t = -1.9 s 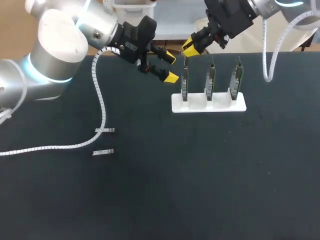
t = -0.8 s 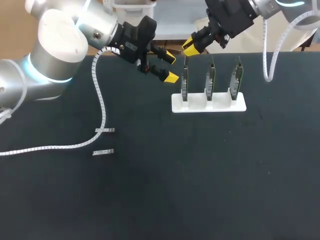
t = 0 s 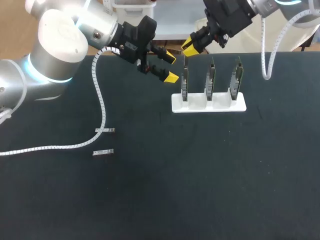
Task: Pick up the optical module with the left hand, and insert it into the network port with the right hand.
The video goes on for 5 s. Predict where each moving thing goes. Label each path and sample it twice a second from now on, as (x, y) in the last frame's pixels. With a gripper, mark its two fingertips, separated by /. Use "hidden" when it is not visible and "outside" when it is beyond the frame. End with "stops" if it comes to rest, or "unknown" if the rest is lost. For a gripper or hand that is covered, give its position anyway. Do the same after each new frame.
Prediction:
silver optical module: (186, 57) (186, 58) (186, 58) (186, 57) (186, 57) (186, 57) (186, 59) (186, 60) (186, 63) (186, 65) (186, 67)
robot's right gripper: (185, 52)/(184, 49) (185, 53)/(184, 50) (186, 54)/(185, 51) (185, 52)/(184, 49) (185, 53)/(184, 50) (185, 52)/(184, 48) (185, 53)/(185, 50) (185, 55)/(185, 52) (186, 58)/(184, 51) (194, 58)/(191, 41) (202, 59)/(200, 43)

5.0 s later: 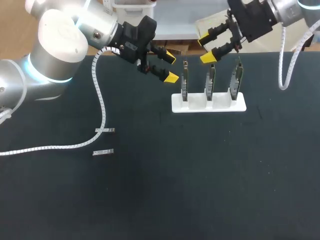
robot's right gripper: (202, 59)/(200, 43) (201, 55)/(201, 51) (192, 56)/(192, 55) (186, 55)/(186, 55) (184, 58)/(184, 57) (182, 59)/(182, 59) (183, 61)/(183, 60) (183, 57)/(183, 57) (199, 45)/(199, 45) (222, 49)/(222, 49) (229, 53)/(229, 53)

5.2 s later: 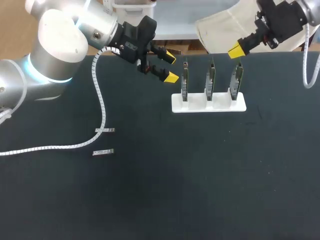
robot's left gripper: (174, 62)/(176, 79) (174, 62)/(176, 79) (174, 62)/(176, 79) (174, 62)/(176, 79) (174, 62)/(176, 79) (174, 62)/(176, 79) (167, 63)/(166, 82) (137, 76)/(136, 94) (117, 84)/(118, 104) (115, 86)/(117, 107) (110, 112)/(111, 136)
robot's right gripper: (229, 55)/(229, 55) (227, 55)/(226, 55) (227, 56)/(227, 56) (226, 58)/(225, 54) (228, 63)/(223, 49) stops

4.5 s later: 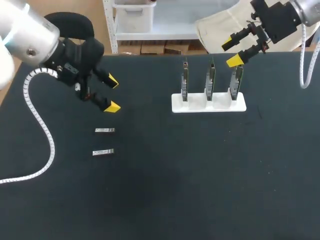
robot's left gripper: (115, 86)/(117, 107) (110, 112)/(111, 136) (98, 121)/(99, 146) (103, 123)/(100, 148) (102, 122)/(100, 146) (98, 122)/(96, 145) (103, 122)/(101, 145) (102, 122)/(100, 145) stops

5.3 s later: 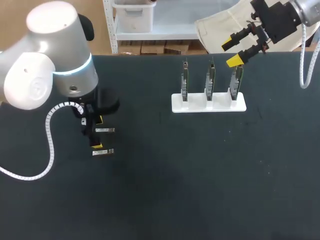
silver optical module: (105, 130) (106, 131) (106, 133) (108, 126) (109, 114) (111, 102) (127, 83) (154, 55) (163, 45) (172, 42) (181, 39)
robot's left gripper: (99, 124)/(98, 146) (99, 124)/(98, 145) (100, 133)/(99, 138) (106, 126)/(106, 129) (106, 103)/(107, 107) (105, 104)/(105, 108) (121, 85)/(121, 89) (151, 55)/(152, 59) (159, 48)/(159, 51) (159, 48)/(160, 51) (180, 41)/(180, 45)

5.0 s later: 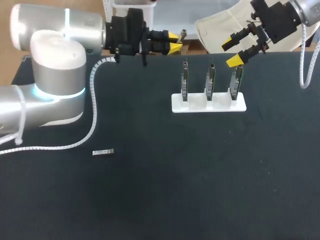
silver optical module: (181, 39) (192, 36) (200, 36) (206, 38) (212, 38) (214, 41) (215, 43) (215, 45) (215, 47) stops
robot's left gripper: (180, 41)/(180, 45) (196, 38)/(196, 42) (200, 40)/(200, 44) (205, 43)/(205, 46) (211, 44)/(211, 47) (214, 47)/(214, 50) (216, 51)/(216, 54) (216, 53)/(216, 56) (214, 53)/(214, 56) stops

